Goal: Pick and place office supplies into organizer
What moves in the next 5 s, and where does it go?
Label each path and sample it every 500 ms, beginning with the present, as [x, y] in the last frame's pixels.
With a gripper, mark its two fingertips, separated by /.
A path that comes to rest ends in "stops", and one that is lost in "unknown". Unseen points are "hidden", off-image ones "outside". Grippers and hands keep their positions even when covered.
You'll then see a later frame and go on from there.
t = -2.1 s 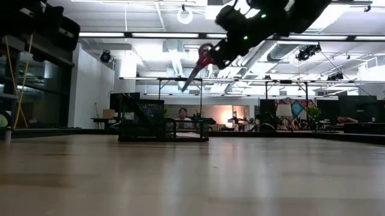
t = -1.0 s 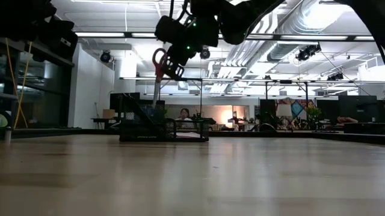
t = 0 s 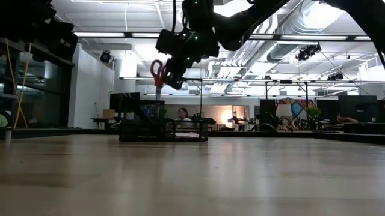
red-handled scissors: [158, 88] [152, 89] [146, 90] [142, 93] [142, 96] hidden hidden hidden hidden hidden hidden
black mesh desk organizer: [159, 124] [156, 124] [153, 124] [149, 123] stops
robot's left gripper: [72, 23]/[56, 11] [72, 24]/[56, 12] [73, 30]/[58, 20] [80, 36]/[67, 26] [80, 37]/[67, 27] [80, 38]/[67, 29] [83, 42]/[71, 33] [90, 63]/[85, 57] [92, 53]/[86, 45] [94, 44]/[88, 36] [95, 42]/[88, 35]
robot's right gripper: [166, 69]/[167, 69] [162, 80]/[163, 79] [160, 71]/[160, 71] [153, 66]/[153, 66] [151, 66]/[151, 66] [149, 71]/[149, 71] [153, 82]/[153, 82] [163, 65]/[163, 65] [180, 82]/[180, 84] [175, 107]/[176, 108] [171, 126]/[172, 126]

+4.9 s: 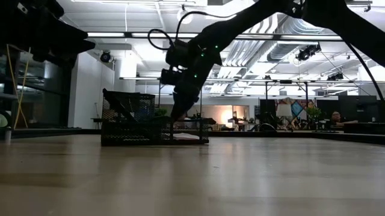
robot's right gripper: [171, 123]/[171, 123] [175, 133]/[175, 133] [172, 132]/[173, 129] [177, 132]/[178, 130] [166, 127]/[168, 129] [170, 136]/[173, 135] [174, 138]/[176, 137] [175, 139]/[176, 138] [176, 139]/[176, 139] [181, 126]/[181, 126] [176, 89]/[176, 89]

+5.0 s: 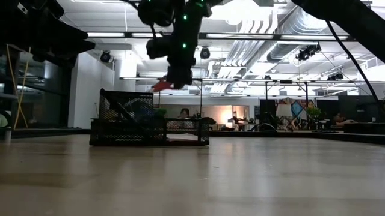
red-handled scissors: [158, 88] hidden hidden hidden hidden hidden hidden hidden [187, 138] [184, 127] [177, 103]
robot's left gripper: [95, 43]/[88, 35] [94, 43]/[88, 35] [92, 51]/[86, 44] [90, 58]/[84, 51] stops
robot's right gripper: [176, 89]/[176, 89] [176, 72]/[176, 72] [184, 87]/[184, 87] [187, 102]/[187, 102] [209, 121]/[213, 122] [196, 129]/[206, 131] [199, 133]/[208, 134] [204, 140]/[211, 141] [210, 141]/[211, 141] [206, 130]/[207, 130] [206, 106]/[206, 105]

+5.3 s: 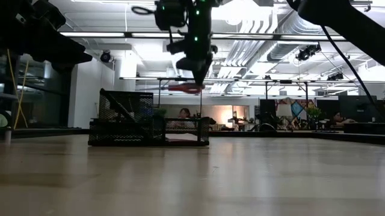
red-handled scissors: [173, 88] [167, 70] [164, 69] [161, 71] [159, 73] [153, 85] [149, 91] stops
robot's right gripper: [199, 87]/[199, 87] [193, 59]/[193, 59] [187, 45]/[187, 45] [176, 42]/[176, 42] [171, 44]/[171, 44] [158, 54]/[158, 54] [154, 63]/[154, 63] [150, 67]/[145, 64] [154, 72]/[143, 58] [159, 66]/[147, 45] [128, 92]/[136, 80]

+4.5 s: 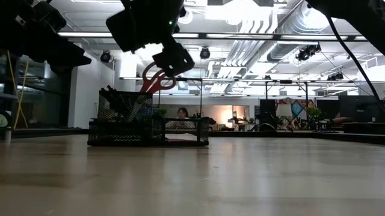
robot's left gripper: [90, 58]/[84, 51] [90, 59]/[84, 52] [86, 67]/[79, 60] [88, 66]/[81, 60] [93, 64]/[89, 60] [91, 40]/[87, 34] [92, 28]/[87, 21] [94, 39]/[88, 33] [94, 48]/[87, 42] [96, 52]/[90, 47] [97, 59]/[92, 56]
robot's right gripper: [159, 66]/[147, 45] [128, 92]/[136, 80] outside/[3, 112] [126, 46]/[128, 70] [234, 30]/[222, 48] [273, 11]/[259, 28] outside/[289, 23] outside/[294, 23] outside/[308, 9] outside/[312, 20] [339, 4]/[311, 27]

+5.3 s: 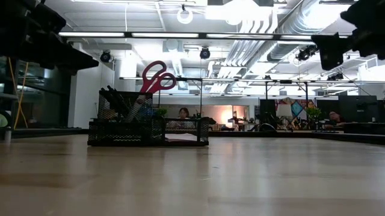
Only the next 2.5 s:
robot's right gripper: [338, 15]/[311, 37] [338, 29]/[311, 49] stops

